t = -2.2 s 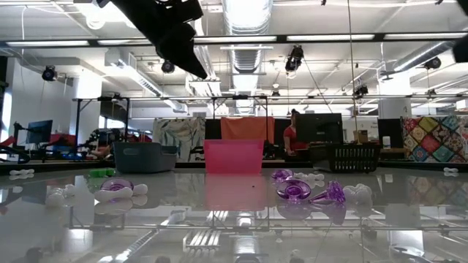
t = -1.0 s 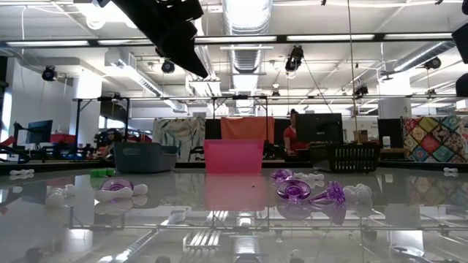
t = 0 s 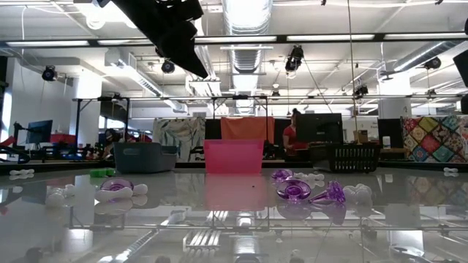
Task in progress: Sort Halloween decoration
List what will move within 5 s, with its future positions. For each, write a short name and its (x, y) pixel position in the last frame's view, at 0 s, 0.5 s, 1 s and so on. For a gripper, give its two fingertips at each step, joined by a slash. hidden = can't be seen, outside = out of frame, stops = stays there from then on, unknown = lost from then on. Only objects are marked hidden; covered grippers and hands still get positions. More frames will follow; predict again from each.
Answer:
green plastic toy: hidden hidden hidden (397, 98) (273, 66) (236, 90) (230, 104) hidden hidden hidden hidden
robot's left gripper: (203, 75)/(205, 76) (203, 75)/(205, 76) (203, 75)/(205, 76) (204, 75)/(206, 75) (208, 70)/(209, 71) (187, 50)/(187, 50) (177, 57)/(177, 56) (175, 59)/(175, 56) (170, 50)/(168, 45) (146, 64)/(138, 56) (92, 118)/(74, 113)
robot's right gripper: outside outside outside (383, 78)/(383, 78) (266, 64)/(266, 64) (225, 80)/(225, 80) (229, 107)/(229, 107) (229, 102)/(231, 102) (228, 95)/(233, 97) (250, 67)/(253, 71) (265, 45)/(266, 50)

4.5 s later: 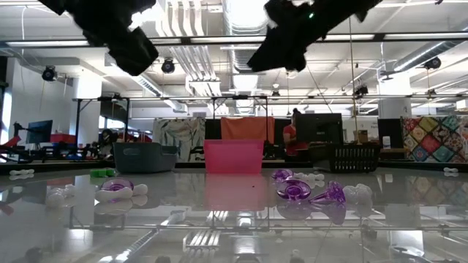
white toy bone: (65, 191) (65, 191) (65, 191) (66, 192) (68, 192) (69, 192) (97, 159) (113, 140) hidden hidden hidden
robot's left gripper: (146, 64)/(138, 56) (92, 118)/(74, 113) (105, 153)/(67, 152) (91, 196)/(57, 200) (94, 188)/(61, 192) (85, 189)/(69, 192) (74, 186)/(74, 186) (151, 77)/(151, 77) outside outside outside
robot's right gripper: (250, 67)/(253, 71) (265, 45)/(266, 50) (271, 54)/(272, 59) (272, 56)/(273, 60) (272, 56)/(273, 60) (272, 56)/(273, 60) (272, 56)/(273, 60) (265, 62)/(265, 65) (259, 10)/(258, 13) outside outside

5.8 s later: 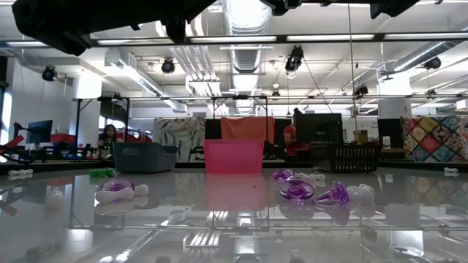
white toy bone: hidden hidden (262, 43) (323, 126) (330, 140) hidden hidden hidden hidden hidden hidden
robot's left gripper: outside outside (229, 12)/(230, 7) (229, 21)/(231, 16) (230, 23)/(231, 18) (235, 48)/(237, 45) (262, 103)/(263, 103) (276, 149)/(278, 153) (277, 157)/(280, 162) (278, 159)/(280, 162) (281, 165)/(284, 169)
robot's right gripper: outside outside (260, 51)/(260, 51) (329, 126)/(329, 126) (326, 128)/(332, 128) (319, 124)/(326, 123) (307, 109)/(313, 109) stops

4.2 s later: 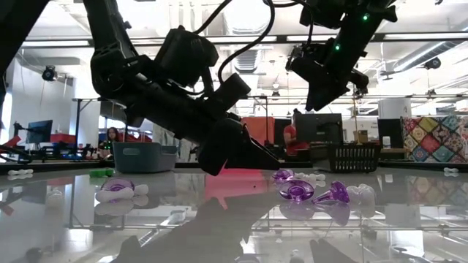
robot's left gripper: (277, 158)/(279, 162) (278, 158)/(280, 161) (282, 170)/(284, 173) (282, 172)/(282, 172) (245, 107)/(245, 107) (157, 114)/(157, 114) (146, 126)/(147, 126) (146, 123)/(149, 124) (172, 95)/(175, 95) (183, 71)/(185, 71) (186, 59)/(189, 59)
robot's right gripper: (309, 112)/(315, 112) (309, 112)/(315, 112) (309, 112)/(316, 112) (310, 113)/(315, 113) (310, 113)/(315, 113) (310, 112)/(315, 113) (307, 112)/(312, 113) (301, 104)/(305, 107) (338, 94)/(342, 100) outside outside

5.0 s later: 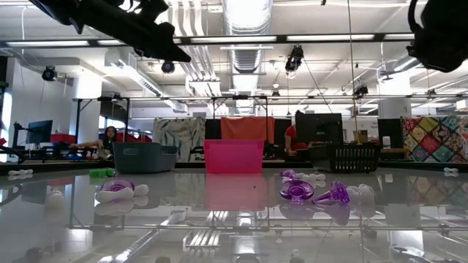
white toy bone: hidden hidden hidden hidden hidden hidden (354, 42) (320, 96) (330, 137) (332, 139) hidden
robot's left gripper: (186, 59)/(189, 59) (186, 61)/(188, 61) (185, 62)/(188, 63) (185, 63)/(188, 63) (185, 63)/(187, 63) (189, 60)/(191, 60) (190, 59)/(192, 58) (191, 60)/(192, 59) (187, 70)/(189, 68) (188, 66)/(189, 64) (184, 70)/(185, 67)
robot's right gripper: outside outside outside outside outside outside (338, 29)/(338, 29) (322, 99)/(322, 99) (332, 127)/(332, 127) (332, 131)/(332, 131) (330, 132)/(336, 131)

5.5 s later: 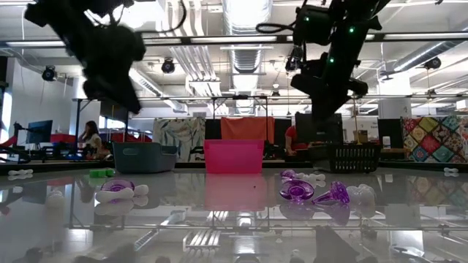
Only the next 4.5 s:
green plastic toy: (102, 173) (102, 173) (102, 173) (102, 173) (124, 153) (162, 120) (199, 87) (220, 98) hidden hidden
robot's left gripper: (136, 114)/(138, 110) (97, 149)/(100, 148) (93, 165)/(97, 166) (97, 176)/(101, 178) (98, 173)/(98, 173) (124, 130)/(124, 130) (198, 69)/(198, 68) (220, 101)/(220, 101) (223, 124)/(225, 125) (227, 112)/(229, 112)
robot's right gripper: (315, 123)/(321, 123) (303, 118)/(309, 118) (302, 117)/(308, 117) (302, 117)/(308, 117) (302, 117)/(308, 117) (302, 117)/(308, 117) (302, 117)/(308, 117) (302, 117)/(307, 117) (302, 117)/(307, 117) (299, 117)/(304, 119)

